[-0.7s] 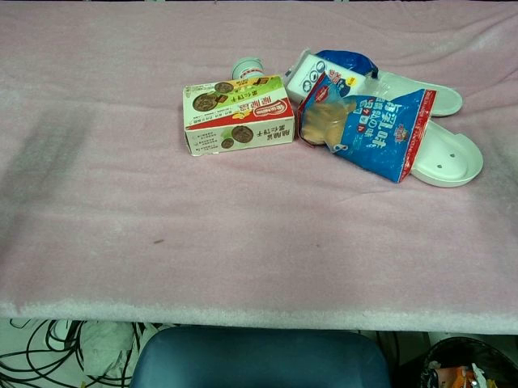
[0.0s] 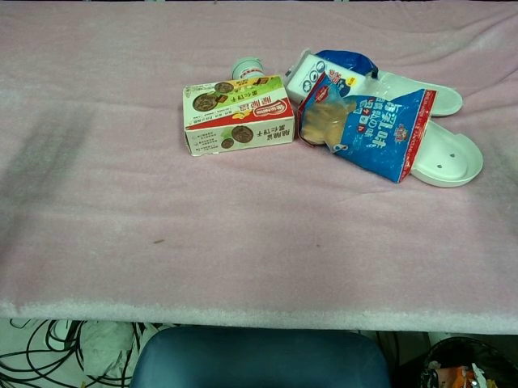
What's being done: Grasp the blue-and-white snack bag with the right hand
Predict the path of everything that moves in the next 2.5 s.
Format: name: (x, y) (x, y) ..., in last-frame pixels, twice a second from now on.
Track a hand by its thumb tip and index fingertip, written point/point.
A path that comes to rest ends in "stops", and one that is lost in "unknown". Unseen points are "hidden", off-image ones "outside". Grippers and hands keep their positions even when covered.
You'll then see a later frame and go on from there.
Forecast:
blue snack bag with red edges: (367, 128) (367, 128) (367, 128) (367, 130) (372, 116) (468, 66)
right robot hand: outside outside (382, 160)/(361, 40) (345, 168)/(319, 76) (343, 136)/(335, 75) (439, 89)/(437, 21)

